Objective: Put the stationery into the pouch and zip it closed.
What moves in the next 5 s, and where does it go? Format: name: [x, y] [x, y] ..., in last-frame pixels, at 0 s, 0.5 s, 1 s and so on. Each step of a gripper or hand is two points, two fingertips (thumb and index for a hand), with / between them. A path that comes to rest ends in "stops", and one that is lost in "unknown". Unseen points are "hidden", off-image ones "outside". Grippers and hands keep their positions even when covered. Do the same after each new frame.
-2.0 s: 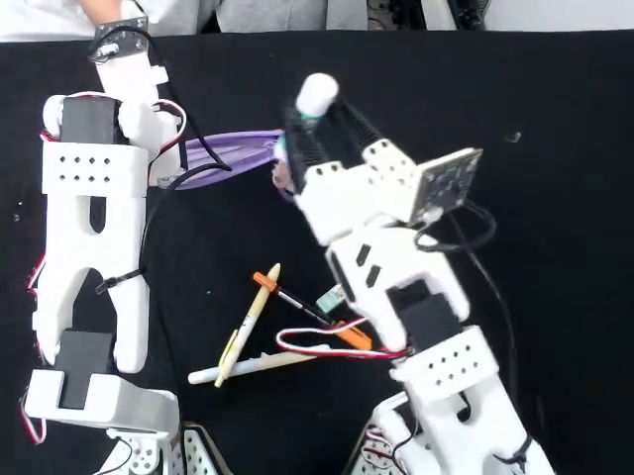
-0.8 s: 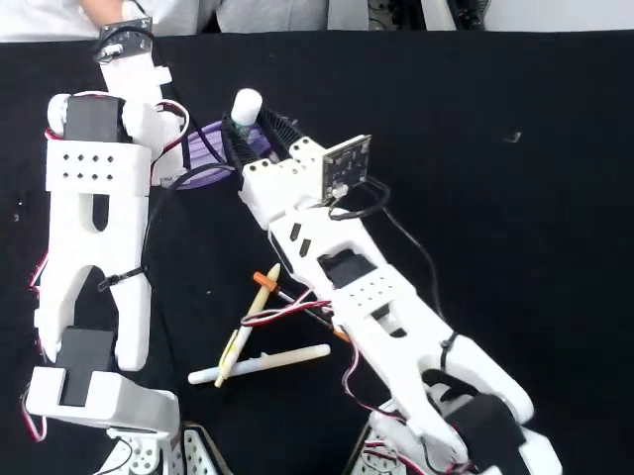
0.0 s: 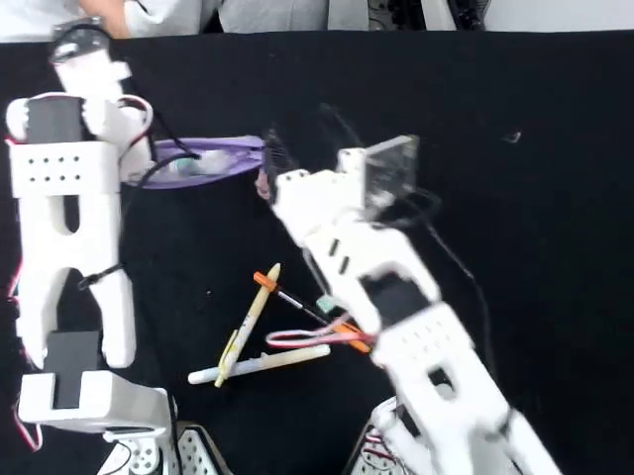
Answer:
purple mesh zipper pouch: [202, 162] [168, 146] [89, 154] [87, 153] [85, 152] [86, 151] [108, 150] [177, 150] [207, 151] [218, 151] [235, 150]
orange and black pen: [313, 312] [313, 312] [313, 312] [313, 311] [312, 309] [311, 306] [315, 290] [333, 215] [312, 158] [284, 147] [256, 146]
left gripper: [142, 173]/[148, 161] [107, 163]/[113, 151] [28, 174]/[34, 162] [27, 173]/[33, 162] [27, 173]/[33, 161] [29, 172]/[35, 160] [50, 169]/[56, 157] [115, 163]/[121, 151] [147, 164]/[153, 152] [160, 166]/[166, 154] [179, 167]/[185, 156]
right gripper: [270, 131]/[323, 105] [311, 188]/[369, 167] [274, 234]/[325, 215] [273, 256]/[310, 241] [272, 278]/[294, 267] [272, 285]/[282, 277] [278, 261]/[287, 254] [300, 176]/[314, 169] [292, 134]/[313, 124] [273, 141]/[295, 129] [259, 150]/[279, 138]

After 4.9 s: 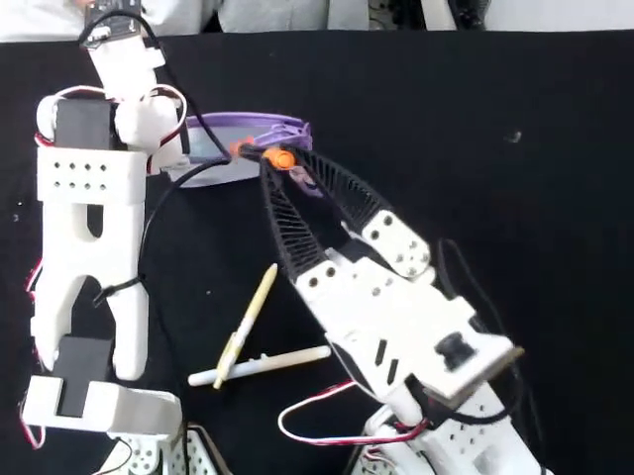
purple mesh zipper pouch: [236, 149] [233, 150] [234, 143] [235, 147] [236, 149] [232, 149] [197, 146] [127, 140] [88, 140] [73, 142] [73, 142]
orange and black pen: [260, 153] [241, 117] [245, 89] [242, 109] [234, 124] hidden hidden hidden hidden hidden hidden
left gripper: [178, 167]/[184, 155] [181, 168]/[187, 156] [181, 167]/[187, 155] [182, 167]/[188, 155] [182, 167]/[188, 155] [178, 167]/[184, 155] [140, 165]/[146, 153] [72, 164]/[78, 152] [37, 167]/[43, 155] [24, 170]/[30, 158] [24, 170]/[30, 158]
right gripper: [263, 158]/[283, 146] [239, 116]/[261, 105] [254, 76]/[278, 66] [249, 92]/[273, 82] [230, 107]/[251, 97] [225, 102]/[265, 78] [258, 102]/[318, 68] [295, 148]/[359, 120] [270, 232]/[328, 217] [257, 279]/[302, 273] [241, 293]/[267, 294]

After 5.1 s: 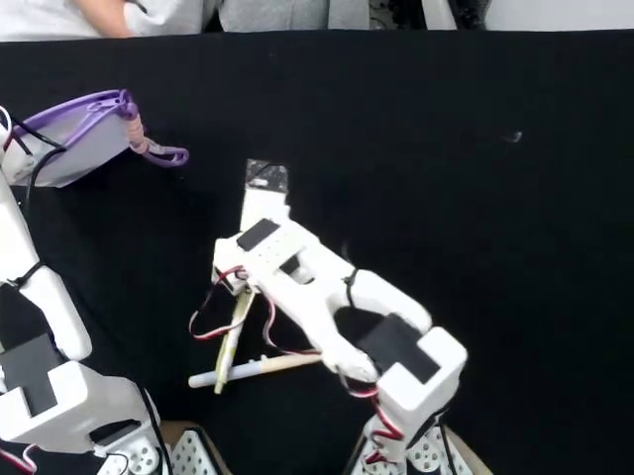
purple mesh zipper pouch: [73, 142] [73, 142] [102, 132] [178, 125] [206, 133] [207, 133] [208, 133] [208, 134] [208, 134] [206, 135] [147, 139]
yellow pen: [236, 329] [243, 332] [267, 240] [281, 167] [293, 149] [268, 124] [244, 98] [227, 88] [216, 89] hidden hidden
left gripper: [24, 170]/[30, 158] [24, 170]/[30, 158] [57, 163]/[63, 151] [131, 158]/[137, 146] [156, 161]/[161, 149] [156, 162]/[162, 150] [156, 163]/[162, 151] [157, 163]/[162, 151] [157, 163]/[162, 151] [156, 163]/[161, 151] [89, 163]/[95, 151]
right gripper: [238, 293]/[258, 294] [235, 291]/[249, 291] [262, 194]/[277, 193] [278, 112]/[300, 105] [303, 117]/[331, 109] [276, 94]/[302, 85] [249, 71]/[273, 62] [228, 60]/[256, 51] [211, 56]/[247, 48] [214, 51]/[272, 23] [250, 142]/[311, 97]

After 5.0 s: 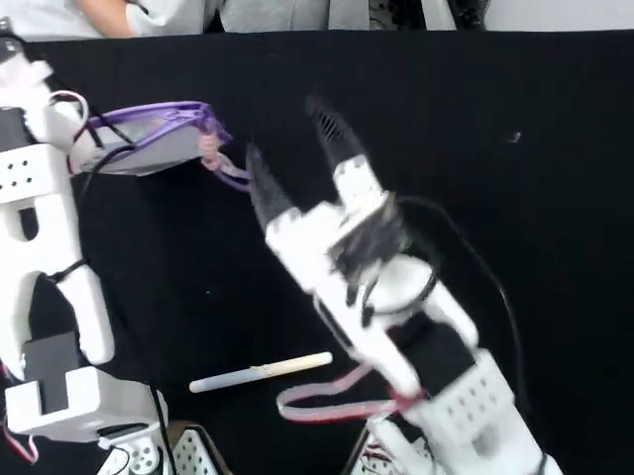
purple mesh zipper pouch: [147, 139] [99, 134] [32, 139] hidden hidden hidden hidden [34, 150] [119, 154] [204, 158] [256, 160]
pastel blue and peach pen: [261, 372] [261, 372] hidden hidden hidden [261, 372] hidden hidden hidden hidden [313, 152]
left gripper: [89, 163]/[95, 151] [46, 165]/[52, 153] outside outside outside outside outside outside outside outside [198, 166]/[204, 154]
right gripper: [250, 142]/[311, 97] [259, 285]/[294, 238] [261, 367]/[272, 323] [257, 385]/[259, 345] [255, 384]/[256, 353] [253, 380]/[253, 361] [264, 334]/[266, 320] [286, 256]/[294, 242] [299, 219]/[313, 205] [313, 182]/[332, 167] [308, 149]/[335, 137]

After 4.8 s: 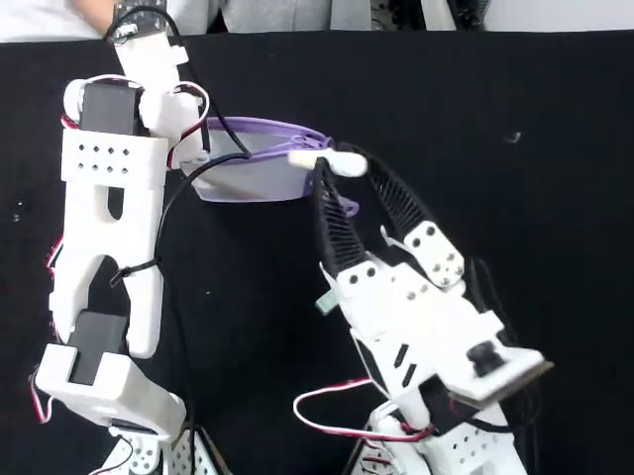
purple mesh zipper pouch: [256, 160] [256, 160] [256, 160] [225, 155] [174, 145] [148, 131] [143, 128] [143, 128] [143, 128] [143, 128] [156, 132]
orange and black pen: hidden hidden hidden hidden [158, 178] [136, 169] [132, 167] [132, 167] [132, 167] [132, 167] [141, 168]
pastel blue and peach pen: [326, 161] [295, 138] [269, 142] [223, 156] [161, 171] [143, 160] [139, 158] [139, 158] [139, 158] [139, 158] [146, 159]
left gripper: [198, 166]/[204, 154] [198, 166]/[204, 154] [198, 166]/[204, 154] [164, 163]/[170, 151] [107, 158]/[113, 146] [78, 156]/[84, 144] [72, 155]/[78, 143] [72, 155]/[78, 143] [72, 155]/[78, 143] [72, 155]/[78, 143] [93, 155]/[99, 143]
right gripper: [321, 159]/[344, 144] [290, 133]/[321, 125] [270, 123]/[324, 100] [286, 158]/[352, 116] [323, 220]/[392, 161] [322, 277]/[358, 225] [337, 312]/[347, 265] [339, 308]/[345, 266] [344, 301]/[346, 269] [352, 293]/[343, 276] [369, 212]/[371, 192]

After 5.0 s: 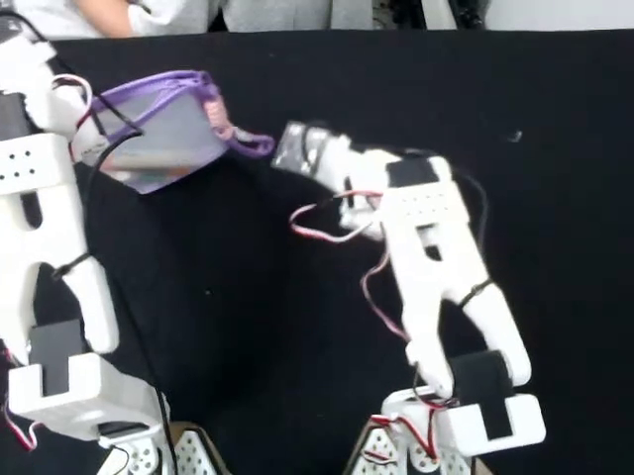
purple mesh zipper pouch: [156, 132] [220, 144] [242, 152] [264, 159] [278, 159] [277, 155] [255, 156] [221, 149] [209, 143] [205, 140] [210, 142]
white and green glue stick: [142, 176] hidden hidden hidden hidden hidden hidden hidden hidden [186, 185] [188, 184]
orange and black pen: [141, 168] hidden hidden hidden hidden hidden hidden [198, 183] [189, 178] stops
pastel blue and peach pen: [146, 159] hidden hidden hidden hidden hidden hidden [201, 176] stops
mint green eraser: hidden hidden hidden hidden [305, 101] [335, 133] [413, 165] [446, 141] [450, 143] stops
left gripper: [93, 155]/[99, 143] [168, 163]/[174, 151] [189, 166]/[195, 154] [210, 169]/[216, 157] [223, 169]/[228, 158] [220, 167]/[225, 156] [195, 163]/[200, 151] [156, 155]/[162, 143] [141, 147]/[147, 135] [136, 142]/[142, 130] [146, 140]/[152, 128]
right gripper: [369, 212]/[371, 192] [357, 127]/[378, 113] [337, 120]/[362, 109] [317, 113]/[345, 105] [301, 114]/[330, 108] [293, 131]/[314, 124] [316, 139]/[340, 129] [373, 129]/[417, 122] [417, 124]/[460, 137] [444, 123]/[483, 148] [447, 129]/[476, 151]
human hand: outside outside outside outside outside outside outside outside outside [569, 445]/[493, 466] [544, 438]/[485, 463]

